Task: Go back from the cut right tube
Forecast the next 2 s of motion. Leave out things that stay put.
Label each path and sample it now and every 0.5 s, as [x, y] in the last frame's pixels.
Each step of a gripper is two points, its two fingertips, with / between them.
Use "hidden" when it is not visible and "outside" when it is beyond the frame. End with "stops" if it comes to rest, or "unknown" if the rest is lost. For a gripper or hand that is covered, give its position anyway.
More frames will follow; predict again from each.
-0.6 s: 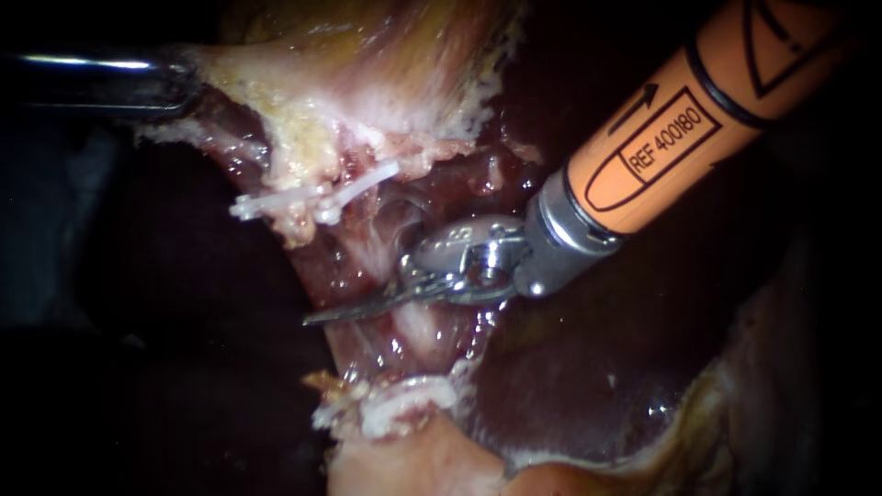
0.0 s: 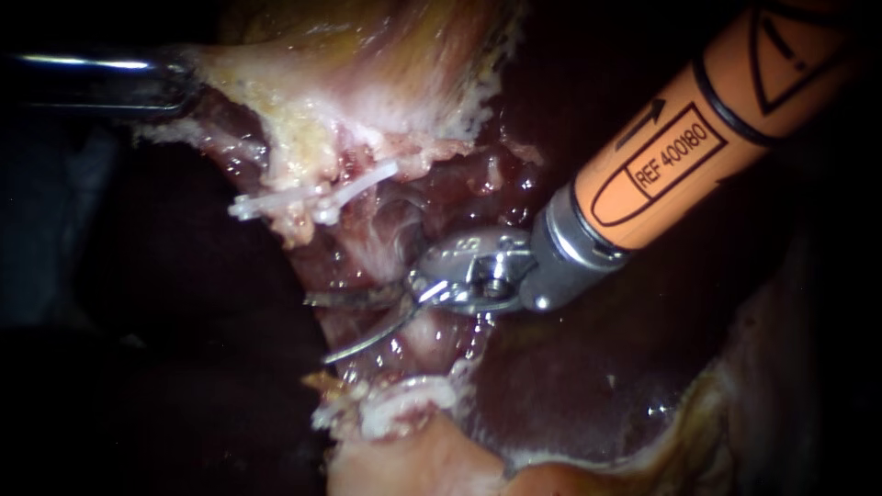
yellowish gallbladder: [353, 83] [353, 83] [353, 83] [365, 84] [383, 85]
left gripper: [201, 61]/[197, 94] [198, 61]/[194, 94] [196, 61]/[192, 94] [216, 66]/[213, 98] [244, 73]/[244, 105]
right gripper: [303, 299]/[322, 362] [369, 256]/[382, 333] [488, 254]/[498, 340] [534, 236]/[542, 324] [535, 236]/[543, 324]

